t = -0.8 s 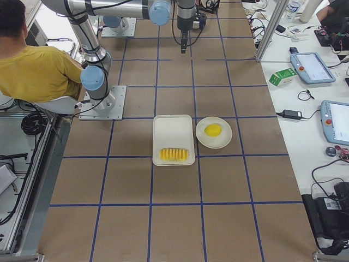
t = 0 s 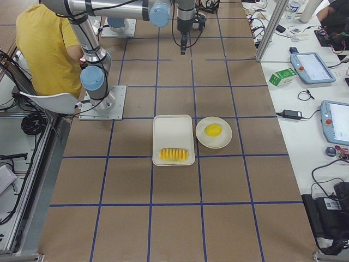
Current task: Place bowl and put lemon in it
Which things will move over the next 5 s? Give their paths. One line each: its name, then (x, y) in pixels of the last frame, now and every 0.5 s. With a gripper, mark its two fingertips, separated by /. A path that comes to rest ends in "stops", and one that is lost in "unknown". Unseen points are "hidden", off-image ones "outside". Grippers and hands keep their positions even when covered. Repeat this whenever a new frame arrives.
yellow lemon: (213, 130) (213, 130) (213, 130) (213, 130) (213, 129) (212, 127) (211, 124) (208, 105) (203, 77) (201, 55) (197, 49)
white bowl: hidden hidden hidden hidden (196, 23) (195, 30) (195, 37) hidden hidden (191, 54) (191, 54)
right gripper: (183, 55)/(184, 51) (188, 68)/(189, 64) (194, 87)/(195, 81) (205, 113)/(206, 107) (211, 129)/(212, 122) (212, 129)/(212, 121) (212, 129)/(212, 121) (208, 111)/(209, 103) (202, 83)/(204, 76) (200, 61)/(201, 54) (195, 54)/(197, 48)
left gripper: outside outside outside outside (196, 20)/(196, 18) (195, 27)/(195, 25) (194, 33)/(195, 31) outside outside outside outside

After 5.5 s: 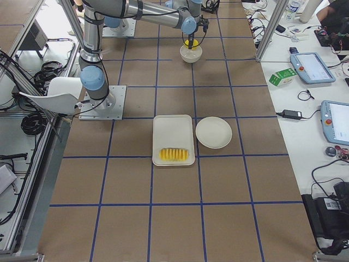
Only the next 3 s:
yellow lemon: (191, 44) (191, 47) (191, 50) (191, 53) stops
right gripper: (190, 49)/(191, 43) (190, 52)/(191, 46) (190, 55)/(191, 49) (190, 56)/(191, 51) (192, 55)/(193, 49) (188, 54)/(189, 48) (186, 53)/(187, 47)

